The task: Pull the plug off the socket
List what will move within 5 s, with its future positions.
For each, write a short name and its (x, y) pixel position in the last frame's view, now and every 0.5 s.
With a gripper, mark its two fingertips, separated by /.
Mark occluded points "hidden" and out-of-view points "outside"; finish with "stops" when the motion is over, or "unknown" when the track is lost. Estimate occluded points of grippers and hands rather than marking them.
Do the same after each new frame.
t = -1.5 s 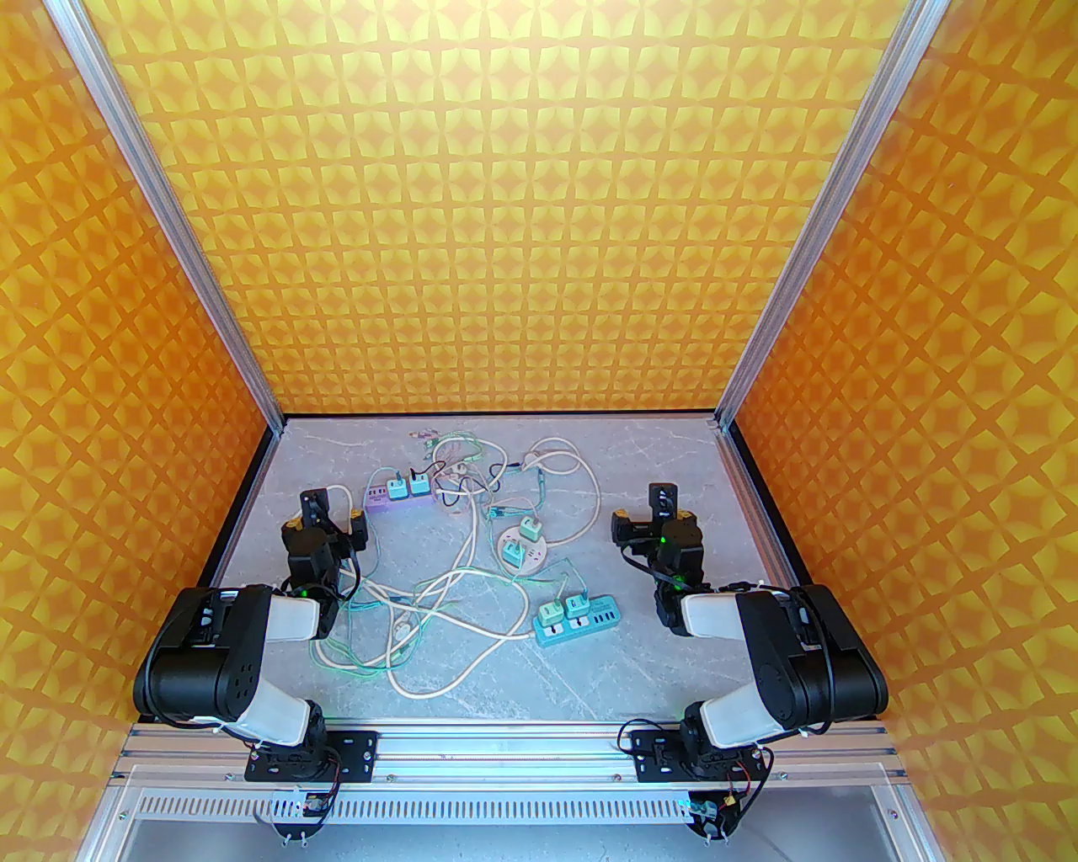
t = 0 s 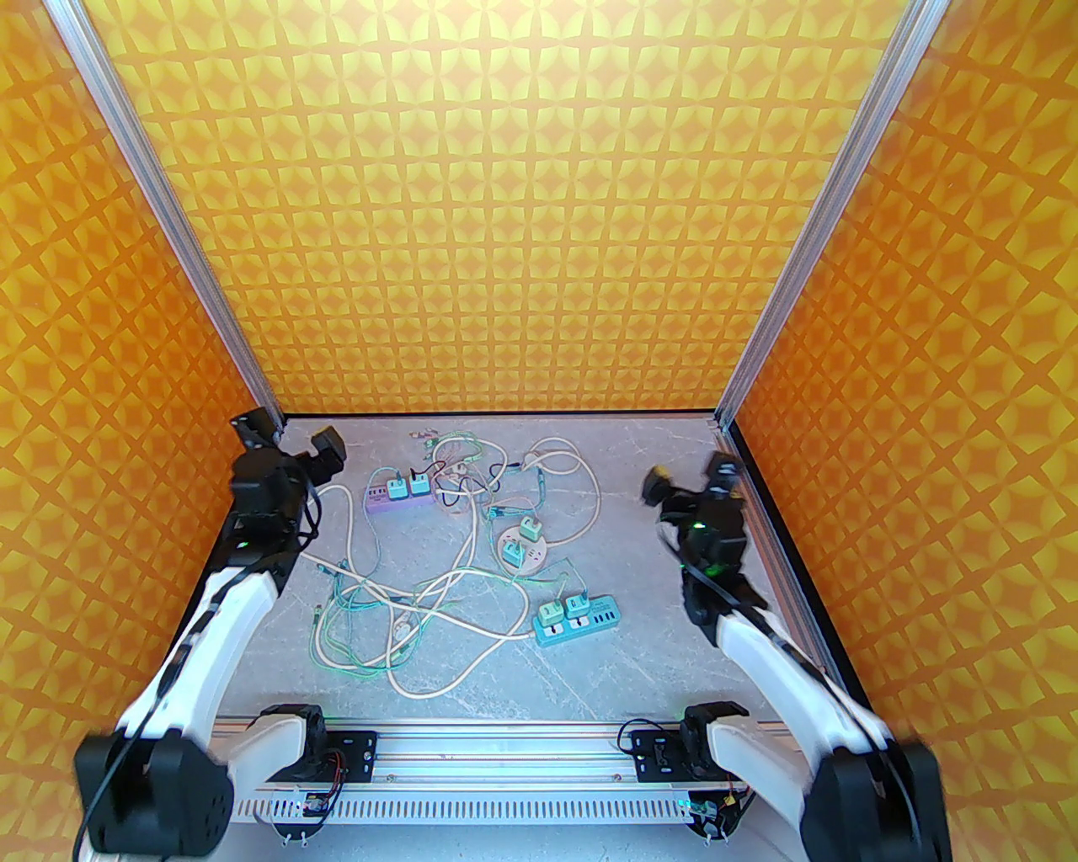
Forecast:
teal power strip: (576, 621) (576, 621) (576, 621) (573, 620) (552, 599) (547, 590) stops
green plug: (551, 613) (551, 613) (551, 613) (549, 613) (537, 594) (535, 585) (539, 583) (539, 583) (542, 584) (540, 578) (537, 568)
teal plug: (576, 604) (576, 604) (576, 604) (576, 604) (554, 580) (548, 570) stops
left gripper: (269, 441)/(334, 436) (345, 487)/(399, 493) (421, 534)/(464, 550) (461, 549)/(499, 569) (494, 569)/(520, 591) (518, 577)/(538, 601) (530, 576)/(546, 599) (533, 576)/(548, 596) (535, 577)/(549, 593) (534, 572)/(547, 588) (530, 562)/(545, 579)
right gripper: (655, 470)/(714, 482) (633, 535)/(672, 538) (612, 600)/(630, 594) (584, 626)/(595, 616) (563, 590)/(573, 580) (563, 575)/(572, 565) (580, 571)/(589, 561) (571, 566)/(579, 557) stops

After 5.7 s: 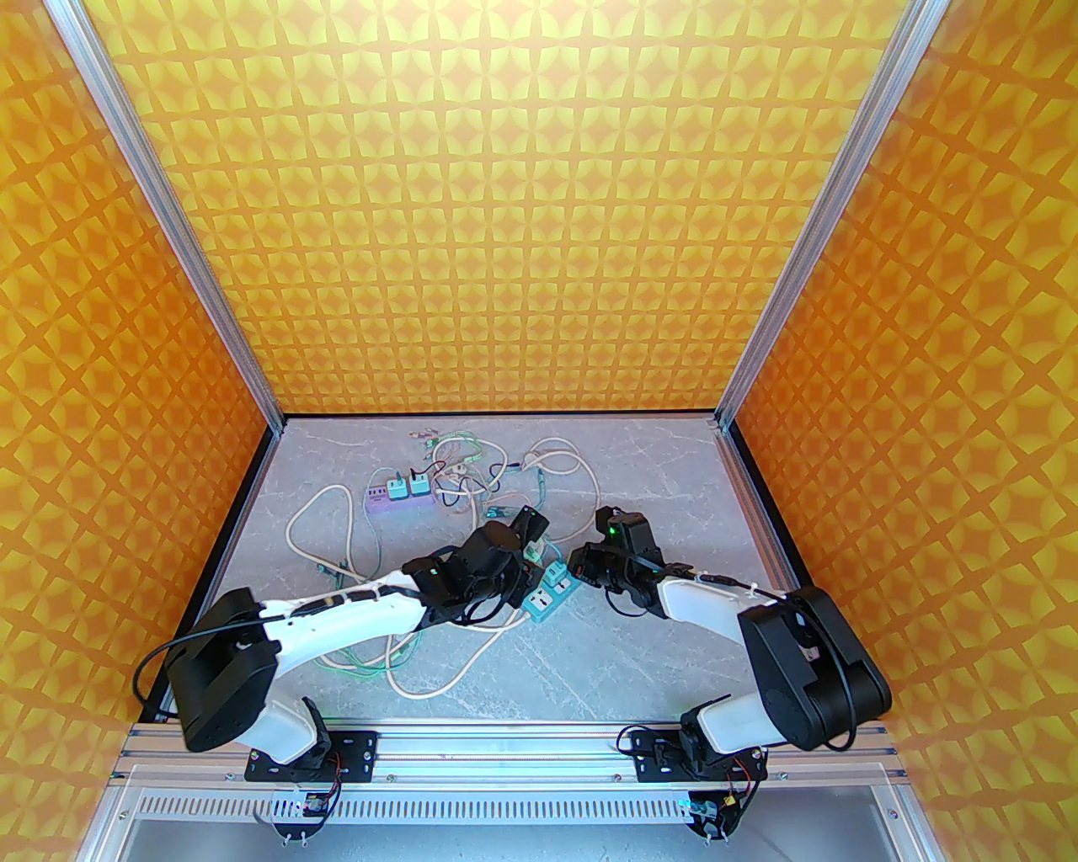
green plug: (532, 554) (494, 578) (480, 603) (500, 626) (512, 641) stops
left gripper: (526, 549)/(541, 567) (490, 572)/(505, 592) (477, 595)/(491, 617) (497, 618)/(511, 641) (509, 628)/(528, 656) (512, 602)/(542, 635) (526, 559)/(556, 588) (549, 562)/(574, 586) stops

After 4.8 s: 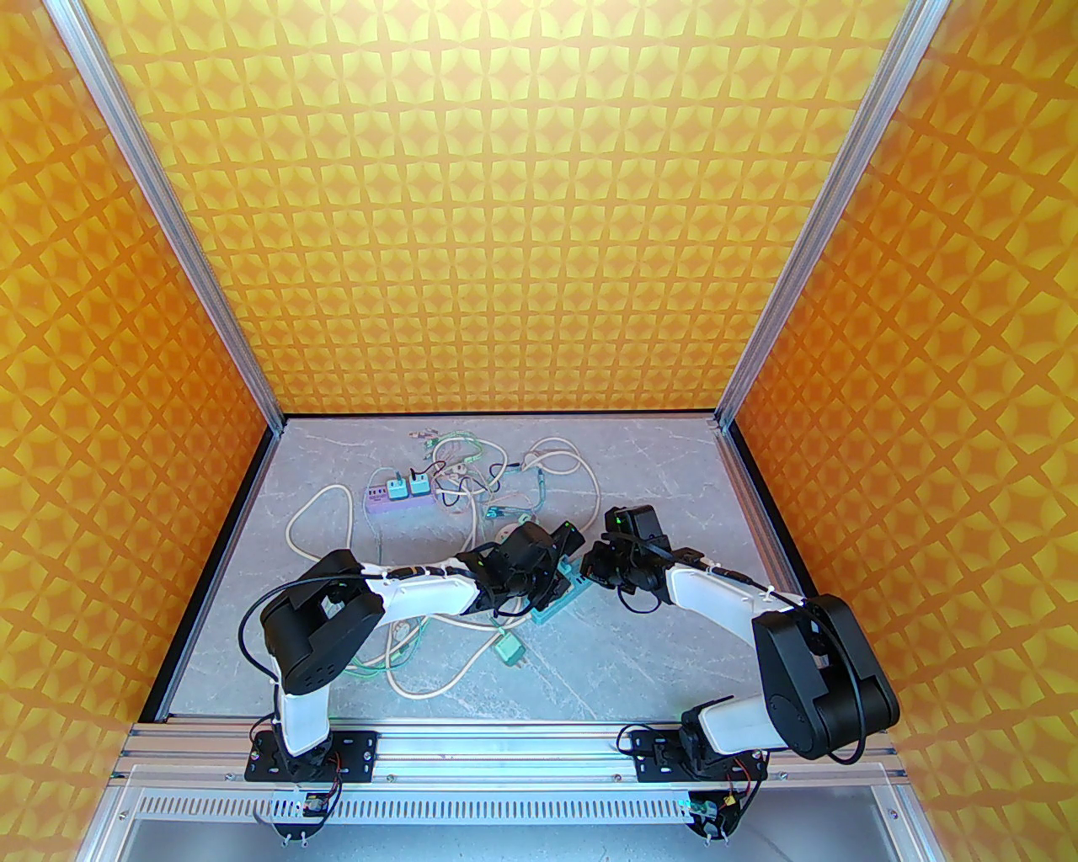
teal plug: (563, 572) (561, 571) (564, 574) (561, 562) (569, 559) (571, 598) (574, 622) stops
left gripper: (554, 566)/(569, 583) (552, 564)/(568, 581) (556, 567)/(571, 584) (554, 554)/(569, 572) (561, 552)/(576, 571) (565, 589)/(578, 613) (555, 600)/(571, 628) (523, 573)/(550, 603) (463, 539)/(499, 561) (440, 528)/(481, 545) (429, 532)/(472, 546)
right gripper: (581, 574)/(590, 566) (581, 574)/(590, 566) (581, 574)/(590, 566) (581, 574)/(590, 566) (588, 572)/(596, 564) (609, 569)/(619, 558) (614, 565)/(635, 548) (594, 559)/(638, 535) (564, 556)/(606, 527) (538, 550)/(566, 517) (525, 539)/(545, 510)

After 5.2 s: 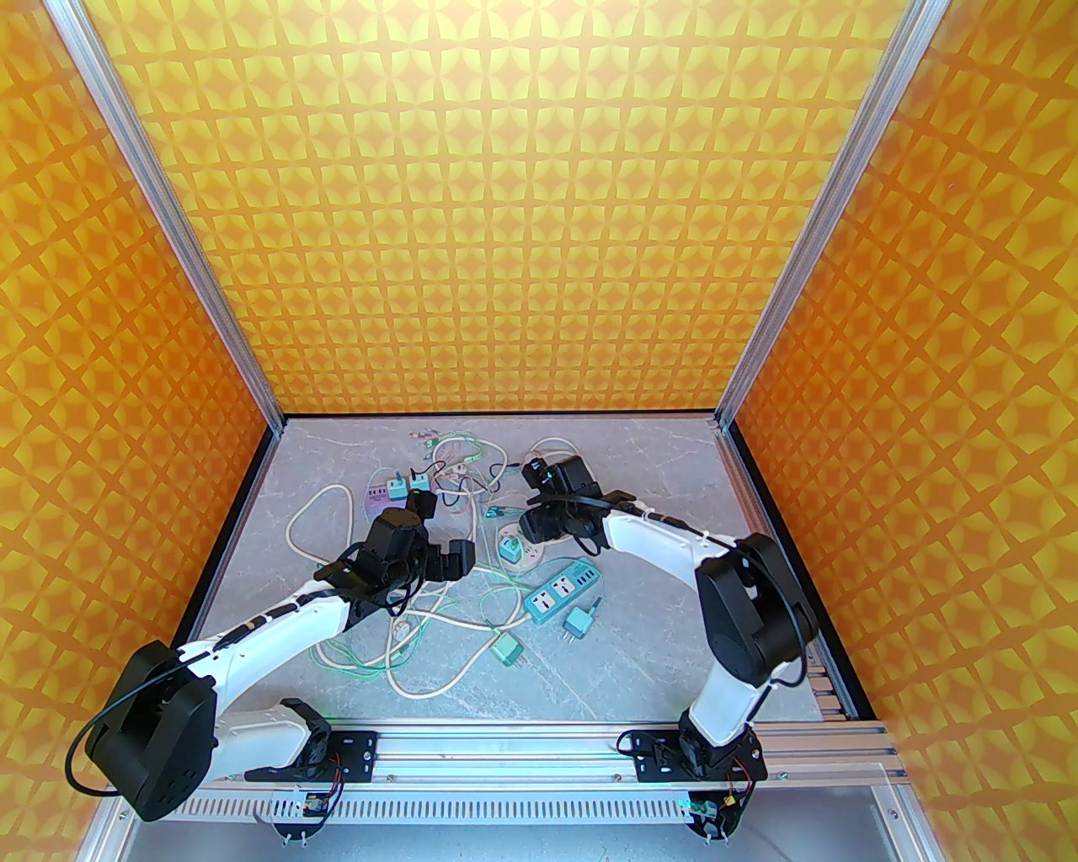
left gripper: (428, 537)/(472, 551) (428, 537)/(472, 551) (431, 538)/(474, 553) (444, 532)/(482, 548) (463, 519)/(496, 538) (483, 509)/(516, 527) (494, 511)/(523, 528) (496, 516)/(523, 537) (502, 525)/(525, 548) (511, 523)/(528, 544) (514, 527)/(525, 543)

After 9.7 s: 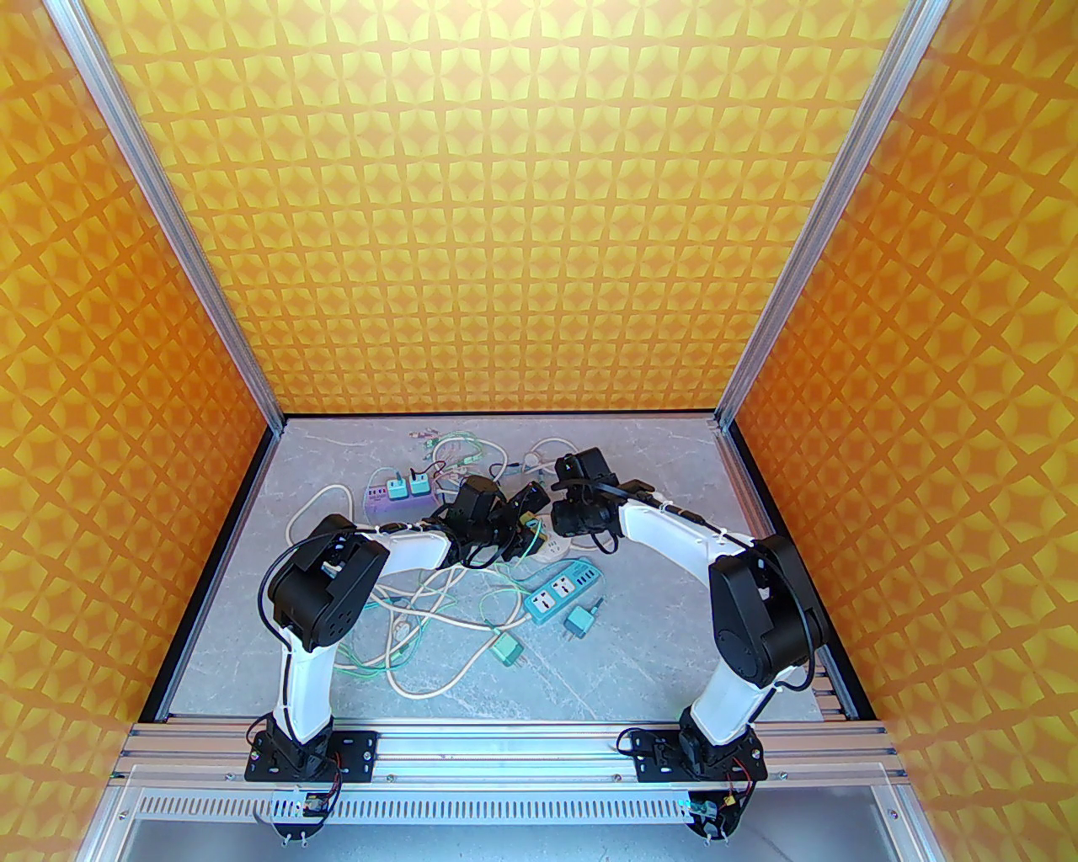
right gripper: (558, 527)/(564, 508) (547, 530)/(554, 512) (561, 524)/(568, 505) (554, 526)/(561, 508) (552, 526)/(559, 507) (551, 523)/(558, 504) (552, 523)/(559, 505) (554, 526)/(561, 507) (561, 522)/(567, 503) (568, 513)/(575, 495) (576, 505)/(583, 487)

